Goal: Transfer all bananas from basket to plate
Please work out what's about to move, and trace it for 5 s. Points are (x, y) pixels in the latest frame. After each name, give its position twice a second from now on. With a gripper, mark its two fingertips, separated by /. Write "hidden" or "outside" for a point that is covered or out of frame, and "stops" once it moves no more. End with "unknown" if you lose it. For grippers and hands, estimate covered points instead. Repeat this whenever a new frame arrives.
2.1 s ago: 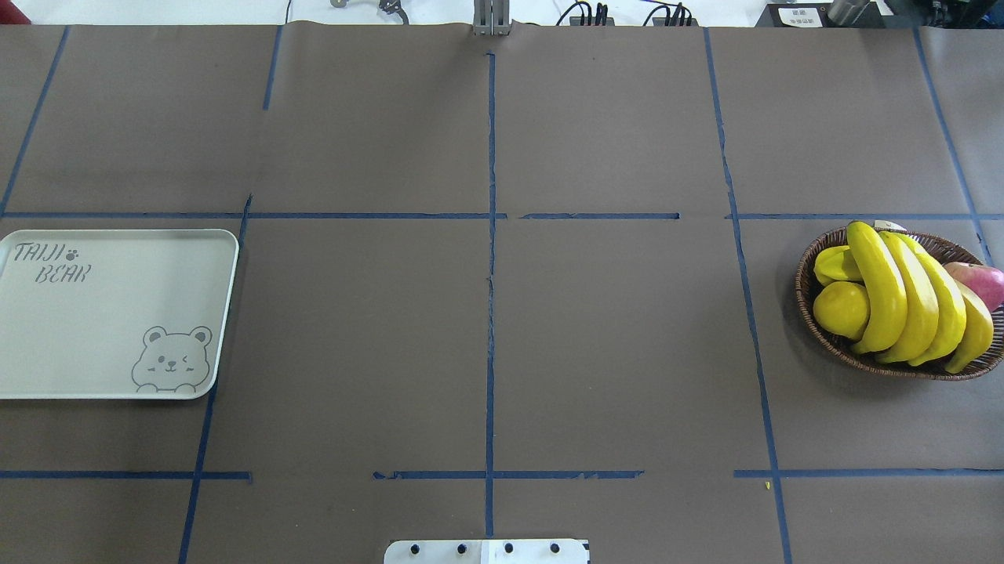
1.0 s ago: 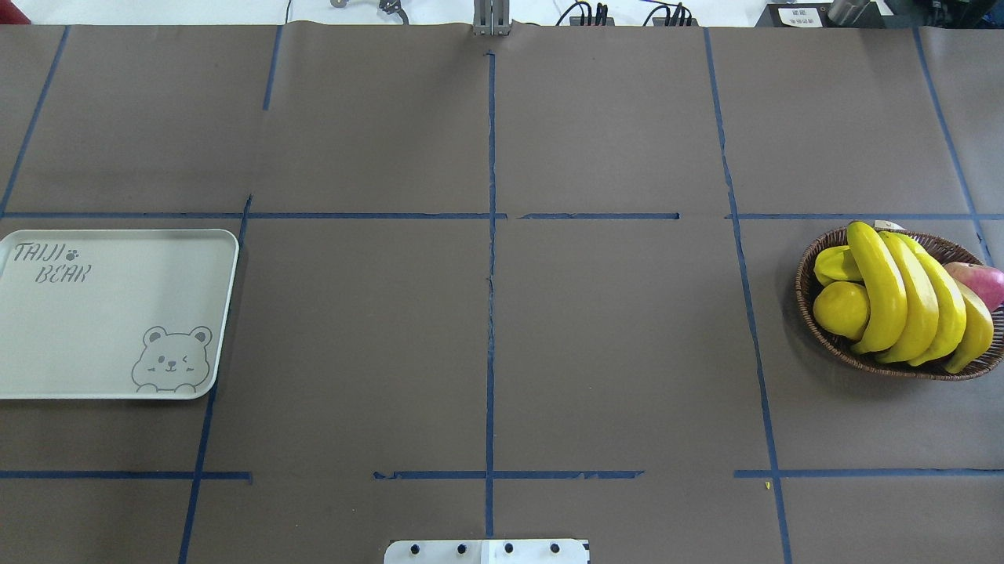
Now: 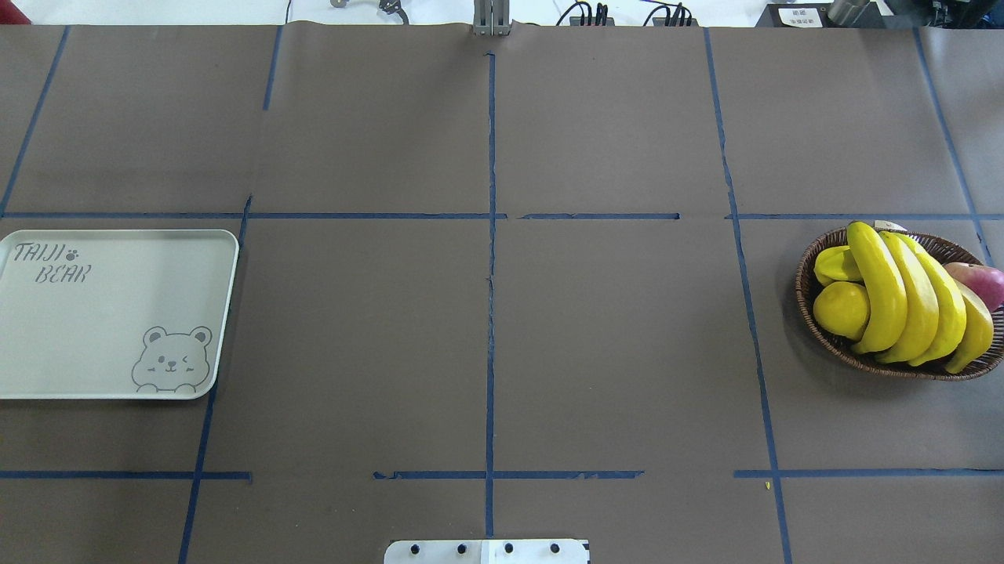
robot's right gripper: outside outside (926, 205)/(987, 196) (862, 221)/(930, 212) (867, 254)/(938, 244) (856, 282)/(925, 270) (857, 293)/(915, 281) (861, 299)/(914, 288) (862, 305)/(905, 296) (866, 305)/(901, 297) (871, 300)/(903, 293)

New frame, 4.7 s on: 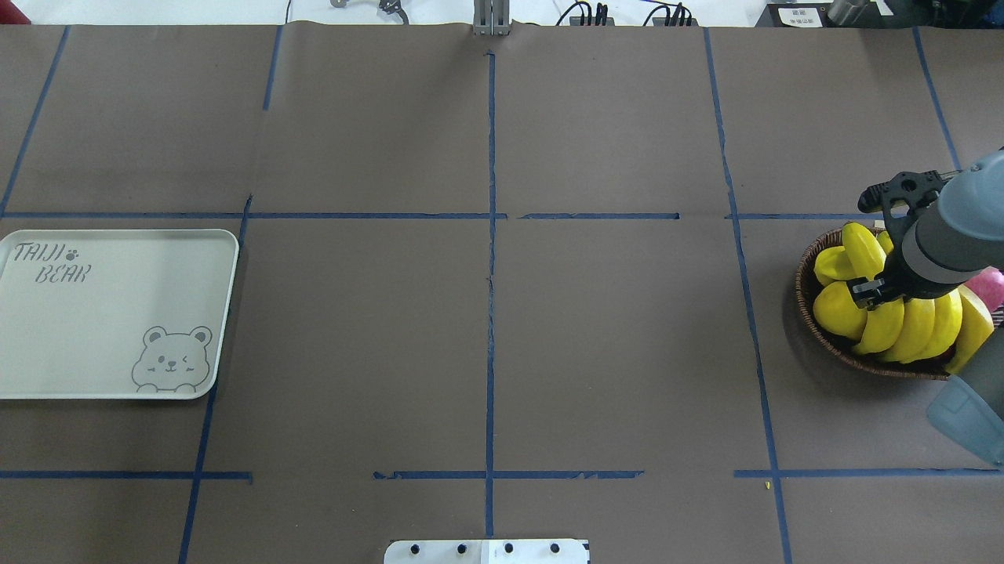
yellow banana: (877, 288) (899, 283) (803, 276) (690, 269) (581, 265) (534, 273) (499, 275) (489, 274) (478, 274) (472, 271) (471, 268)
robot's left gripper: outside outside outside outside outside (85, 126)/(129, 98) (290, 158)/(332, 119) (393, 175)/(436, 132) (445, 229)/(491, 193) (462, 257)/(508, 224) (474, 257)/(507, 234)
robot's right gripper: (868, 303)/(899, 296) (885, 298)/(918, 290) (879, 295)/(911, 283) (709, 274)/(739, 264) (575, 285)/(605, 279) (505, 298)/(537, 295) (487, 297)/(520, 294) (477, 296)/(510, 292) (467, 293)/(500, 290) stops

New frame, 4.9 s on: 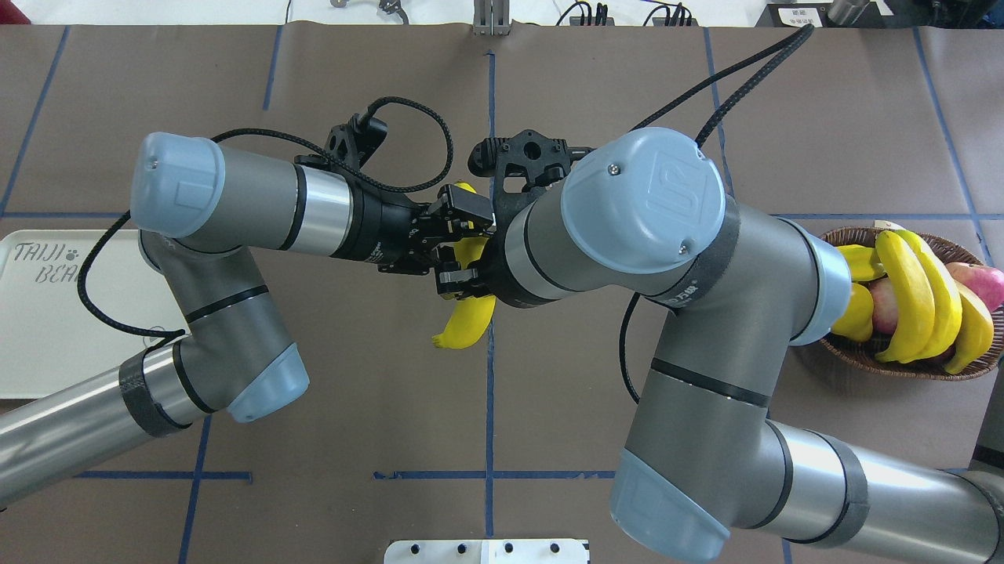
yellow banana: (471, 268) (471, 267) (469, 265) (435, 245) (338, 236) (187, 269) (78, 293) (33, 300) (17, 301) (25, 304) (30, 304)
robot's left gripper: (469, 259)/(509, 231) (481, 253)/(501, 239) (480, 252)/(500, 237) (452, 231)/(472, 216) (341, 206)/(361, 190) (184, 247)/(206, 235) (76, 285)/(102, 277) (37, 283)/(64, 276) (19, 288)/(46, 282) (10, 291)/(48, 282) outside/(54, 269)
robot's right gripper: (460, 290)/(493, 286) (460, 289)/(493, 286) (443, 291)/(509, 285) (441, 296)/(520, 289) (474, 294)/(550, 289) (506, 281)/(580, 278) (519, 270)/(592, 270) (520, 270)/(593, 270) (519, 270)/(592, 271) (522, 268)/(595, 268) (595, 255)/(668, 252)

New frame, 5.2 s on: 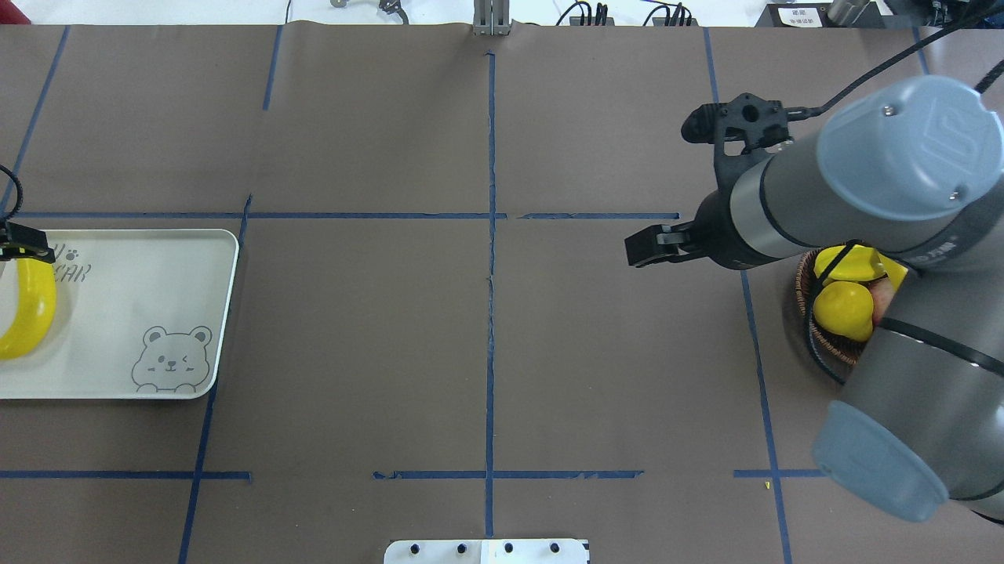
yellow banana: (910, 299) (910, 299) (910, 299) (910, 299) (910, 299) (910, 299) (910, 299) (910, 299) (910, 299) (911, 298) (921, 279)
robot's left gripper: outside/(50, 257) outside/(56, 231) (31, 237)/(87, 218) (47, 229)/(101, 211) (54, 226)/(108, 209) stops
robot's right gripper: (641, 259)/(713, 251) (758, 279)/(833, 271) (814, 295)/(890, 292) (835, 303)/(910, 300) (855, 303)/(930, 296) (869, 307)/(945, 300) (877, 309)/(952, 302) (879, 308)/(952, 301) (891, 309)/(937, 304) (897, 305)/(938, 301) (918, 286)/(952, 283)

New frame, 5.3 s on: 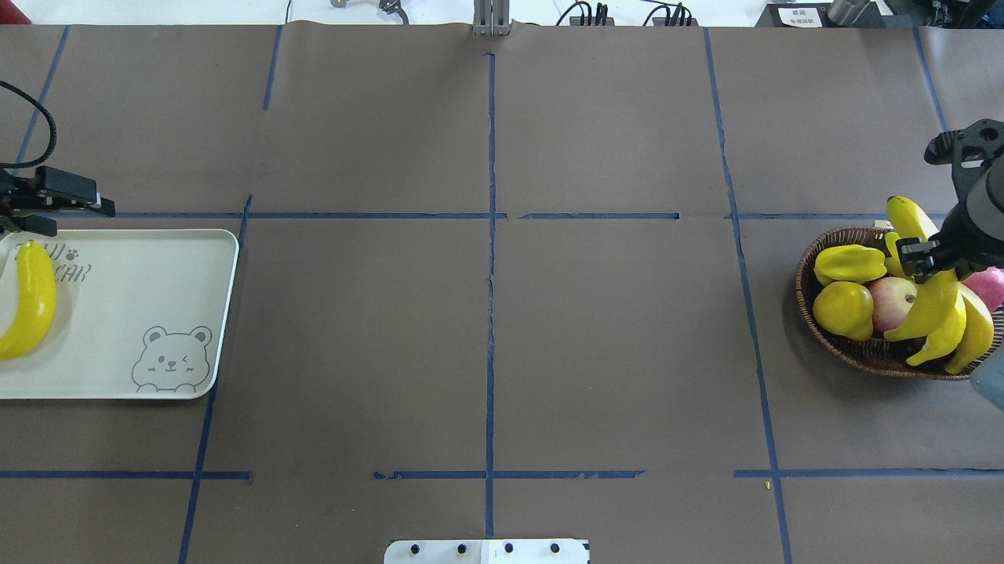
yellow banana: (927, 268) (778, 248) (645, 261) (604, 271) (564, 282) (523, 293) (519, 304) (519, 312) (515, 311) (465, 294) (396, 280)
robot's left gripper: (58, 228)/(112, 211) (80, 214)/(133, 199) (224, 206)/(275, 183) (339, 203)/(388, 168) (435, 252)/(481, 211) (470, 262)/(516, 219) (481, 277)/(527, 237) (499, 278)/(522, 258) (499, 277)/(517, 262) (479, 260)/(495, 246) (387, 254)/(405, 242)
robot's right gripper: (915, 276)/(950, 273) (762, 249)/(792, 244) (632, 269)/(662, 263) (558, 299)/(588, 293) (525, 304)/(556, 297) (515, 306)/(546, 299) (509, 310)/(540, 303) (508, 312)/(539, 304) (512, 310)/(533, 305) (503, 310)/(573, 293) (554, 308)/(629, 291)

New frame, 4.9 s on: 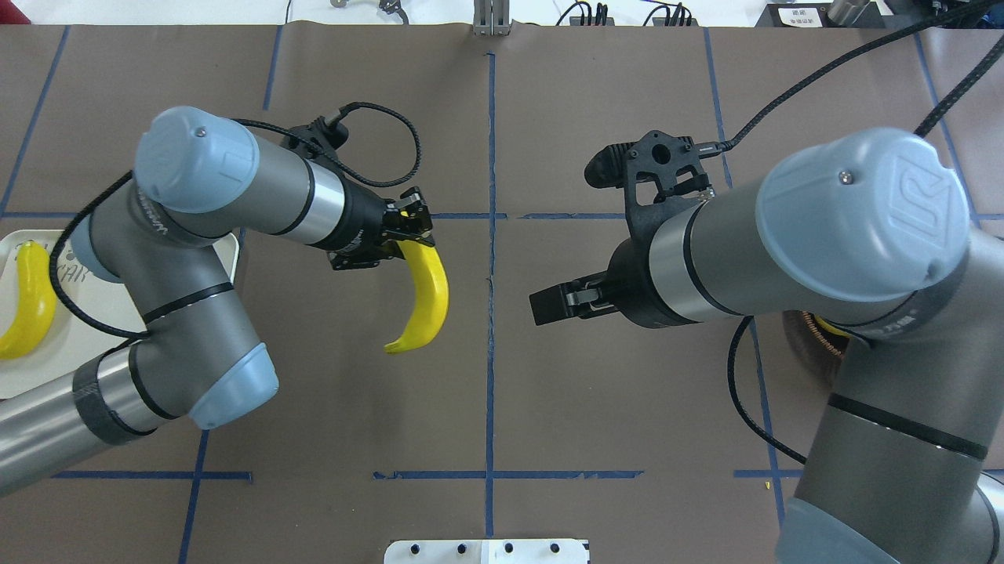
yellow banana: (422, 280) (304, 279) (164, 273) (108, 284) (85, 296) (77, 298) stops
robot's left gripper: (414, 253)/(432, 240) (296, 254)/(317, 246) (162, 248)/(184, 243) (102, 256)/(125, 250) (81, 271)/(103, 266) (75, 274)/(102, 268) (41, 267)/(104, 252) (47, 242)/(109, 223) (77, 225)/(138, 206) (131, 235)/(189, 213) (146, 239)/(204, 217)
robot's right gripper: (543, 309)/(619, 291) (588, 294)/(662, 280) (628, 277)/(702, 266) (633, 272)/(707, 263) (634, 272)/(707, 263) (632, 272)/(705, 263) (634, 269)/(707, 261) (687, 275)/(759, 265) (816, 252)/(889, 234) (889, 258)/(957, 242) (900, 282)/(962, 269)

